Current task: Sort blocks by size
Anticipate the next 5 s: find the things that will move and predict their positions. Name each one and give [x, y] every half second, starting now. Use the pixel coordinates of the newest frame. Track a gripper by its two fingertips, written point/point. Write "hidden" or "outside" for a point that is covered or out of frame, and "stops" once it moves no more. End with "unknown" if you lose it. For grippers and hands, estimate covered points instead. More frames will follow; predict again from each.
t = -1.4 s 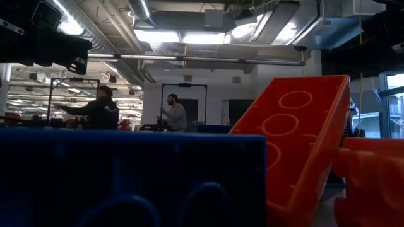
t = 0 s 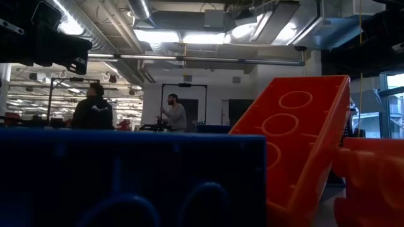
robot's left gripper: [89, 47]/[89, 47] [89, 47]/[89, 47] [89, 47]/[89, 47] [89, 46]/[89, 46] [91, 21]/[91, 21] [108, 33]/[108, 33] [117, 32]/[117, 32] [118, 17]/[118, 17] stops
robot's right gripper: [323, 62]/[322, 63] [323, 62]/[322, 63] [323, 62]/[322, 63] [323, 62]/[322, 63] [321, 47]/[320, 48] [315, 53]/[314, 54] [302, 47]/[302, 48] [268, 48]/[268, 49] [243, 83]/[243, 82] [241, 110]/[241, 110] [243, 111]/[242, 108]

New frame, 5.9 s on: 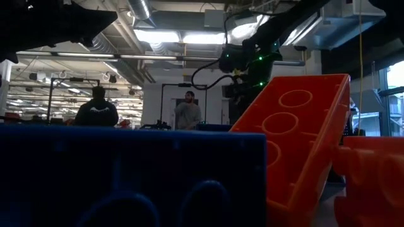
robot's right gripper: [248, 138]/[241, 133] [245, 145]/[237, 139] [247, 152]/[239, 146] [247, 151]/[243, 148] [247, 134]/[244, 132] [246, 99]/[245, 98] [268, 98]/[269, 96] [278, 113]/[279, 111] [275, 113]/[278, 112] [263, 109]/[269, 110] [246, 102]/[254, 105]

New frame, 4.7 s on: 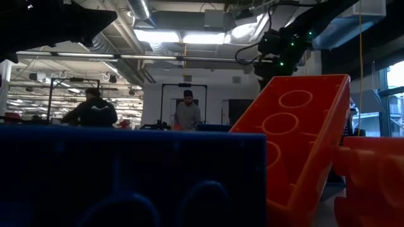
robot's right gripper: [258, 106]/[265, 109] [240, 103]/[248, 106] [228, 117]/[238, 119] [228, 130]/[237, 131] [225, 133]/[234, 134] [225, 135]/[233, 135] [226, 135]/[232, 135] [229, 126]/[234, 127] [237, 107]/[243, 107] [261, 96]/[267, 95] [282, 114]/[287, 111]

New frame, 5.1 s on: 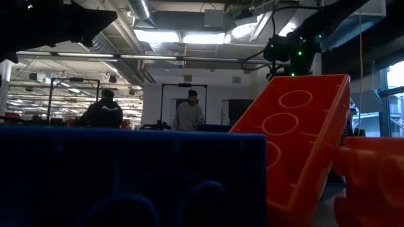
robot's right gripper: [283, 116]/[288, 114] [283, 117]/[290, 114] [271, 111]/[280, 110] [240, 94]/[249, 96] [228, 109]/[240, 114] [221, 126]/[235, 130] [217, 141]/[232, 143] [220, 145]/[234, 145] [228, 147]/[236, 147] [233, 145]/[240, 144] [239, 116]/[246, 116]

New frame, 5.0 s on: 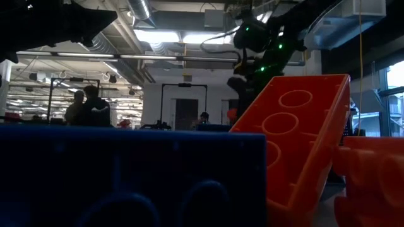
small orange block: [237, 117] [259, 101] hidden hidden hidden hidden hidden hidden hidden hidden hidden
robot's right gripper: [239, 116]/[246, 116] [262, 100]/[269, 99] [278, 113]/[285, 111] [273, 120]/[282, 120] [269, 123]/[280, 122] [251, 106]/[264, 106] [234, 93]/[246, 95] [226, 94]/[236, 95] [222, 108]/[232, 105] [233, 127]/[244, 123] [235, 140]/[245, 137]

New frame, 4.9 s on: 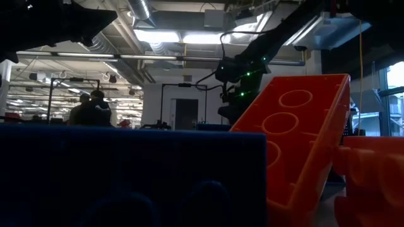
robot's right gripper: [234, 137]/[245, 133] [237, 144]/[248, 140] [239, 145]/[248, 143] [240, 145]/[246, 143] [241, 127]/[247, 126] [259, 101]/[264, 100] [279, 110]/[284, 108] [276, 126]/[283, 125] [276, 127]/[286, 124] [252, 107]/[263, 107] [211, 85]/[219, 89]

